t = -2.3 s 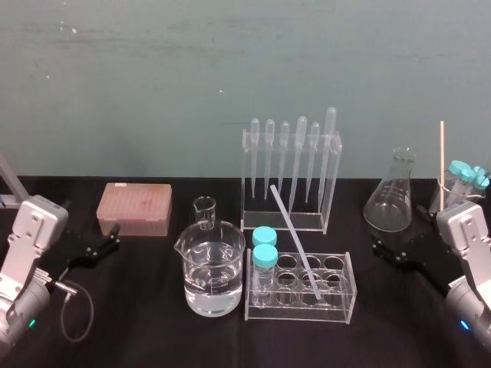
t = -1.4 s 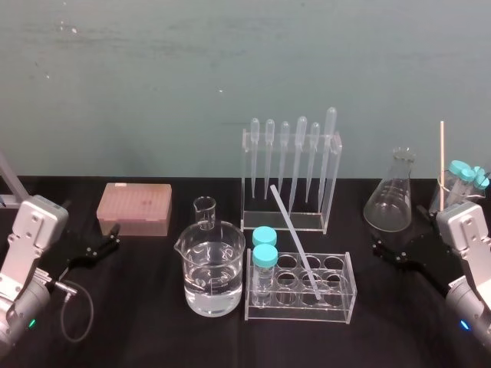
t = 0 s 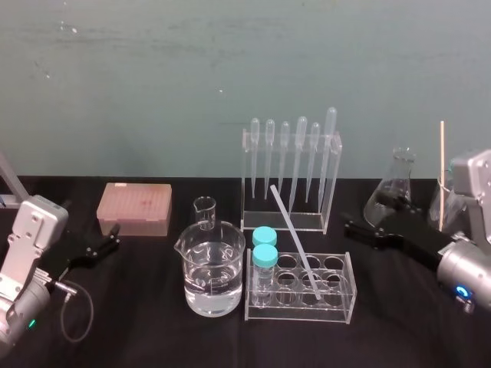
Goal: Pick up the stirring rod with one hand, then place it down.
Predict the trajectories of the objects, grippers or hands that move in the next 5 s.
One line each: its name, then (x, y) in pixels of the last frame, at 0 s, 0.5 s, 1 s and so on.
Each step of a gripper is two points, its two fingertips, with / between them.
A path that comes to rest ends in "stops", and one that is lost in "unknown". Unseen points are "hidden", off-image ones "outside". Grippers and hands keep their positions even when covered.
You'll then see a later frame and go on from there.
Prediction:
translucent white stirring rod: (295, 242) (295, 242) (295, 242) (295, 242) (295, 242) (296, 242) (296, 242) (305, 220) (324, 172) (337, 144) (339, 143)
robot's right gripper: (341, 213)/(377, 195) (292, 212)/(322, 185) (266, 212)/(294, 185) (256, 217)/(284, 193) (257, 215)/(283, 193) (264, 209)/(277, 198) (272, 205)/(274, 203) (283, 182)/(286, 179) (317, 133)/(320, 131) (336, 95)/(339, 93) (335, 98)/(338, 95)

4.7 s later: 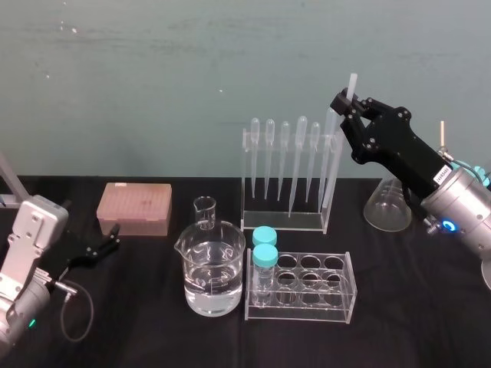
translucent white stirring rod: (339, 141) (338, 144) (337, 147) (336, 149) (336, 150) (335, 151) (331, 160) (322, 180) (313, 200) (309, 214) (304, 227)
robot's right gripper: (336, 95)/(339, 93) (334, 99)/(338, 97) (334, 103)/(337, 100) (333, 106)/(336, 103) (332, 106)/(335, 103) (330, 107)/(333, 104) (328, 110)/(331, 107) (312, 162)/(315, 159) (305, 165)/(308, 162) (299, 176)/(302, 173) (292, 190)/(295, 187)

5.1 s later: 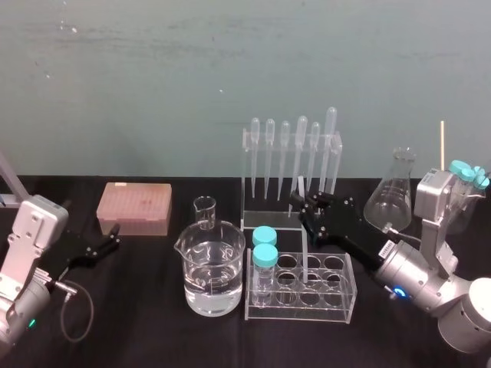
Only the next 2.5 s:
translucent white stirring rod: (303, 229) (302, 234) (300, 237) (297, 240) stops
robot's right gripper: (291, 193)/(294, 190) (289, 200)/(292, 197) (284, 201)/(294, 192) (276, 206)/(300, 185) (342, 183)/(384, 166) (360, 211)/(401, 197)

